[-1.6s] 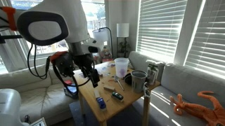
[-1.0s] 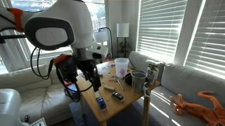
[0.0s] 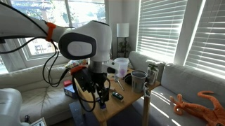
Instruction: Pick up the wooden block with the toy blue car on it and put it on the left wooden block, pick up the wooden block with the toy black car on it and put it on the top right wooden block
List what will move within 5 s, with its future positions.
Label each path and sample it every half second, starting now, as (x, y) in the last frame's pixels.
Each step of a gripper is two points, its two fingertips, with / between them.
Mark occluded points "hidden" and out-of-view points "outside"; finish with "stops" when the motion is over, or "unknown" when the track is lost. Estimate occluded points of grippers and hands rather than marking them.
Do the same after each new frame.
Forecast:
gripper: (102, 105)/(94, 94) (103, 105)/(95, 95) (105, 108)/(97, 97) (107, 109)/(99, 98) (107, 109)/(99, 99) stops

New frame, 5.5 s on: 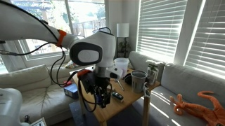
wooden block with blue toy car: (99, 99) (97, 95) (96, 94) stops
gripper: (104, 107)/(98, 97) (100, 102)/(96, 92) (99, 101)/(95, 92) (99, 101)/(95, 92) (100, 100)/(96, 92) (99, 100)/(95, 91) (99, 100)/(95, 91) (99, 99)/(96, 90) stops

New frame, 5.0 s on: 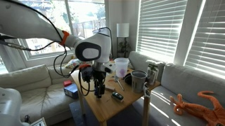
gripper: (100, 98)/(96, 90) (100, 98)/(96, 89) (100, 98)/(96, 89) (102, 97)/(98, 88) (105, 95)/(101, 85) (115, 96)/(106, 88) (116, 96)/(106, 88) (121, 96)/(109, 90) (123, 97)/(111, 92) (122, 98)/(110, 92) (122, 100)/(110, 94)

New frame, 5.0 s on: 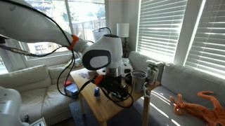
wooden block with black toy car: (117, 97) (117, 97) (117, 97) (118, 97) (118, 95) (115, 89) (111, 85) stops
gripper: (122, 100)/(110, 94) (122, 101)/(110, 95) (123, 101)/(111, 94) (123, 101)/(113, 95) (124, 99)/(113, 94) (120, 93)/(110, 88) (117, 88)/(107, 85) (114, 89)/(105, 85) stops

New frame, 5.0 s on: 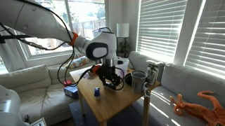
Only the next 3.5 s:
gripper: (115, 89)/(105, 86) (115, 89)/(105, 86) (115, 89)/(106, 85) (116, 89)/(105, 85) (116, 88)/(105, 84) (118, 84)/(107, 81) (117, 81)/(106, 78) (107, 80)/(96, 74)

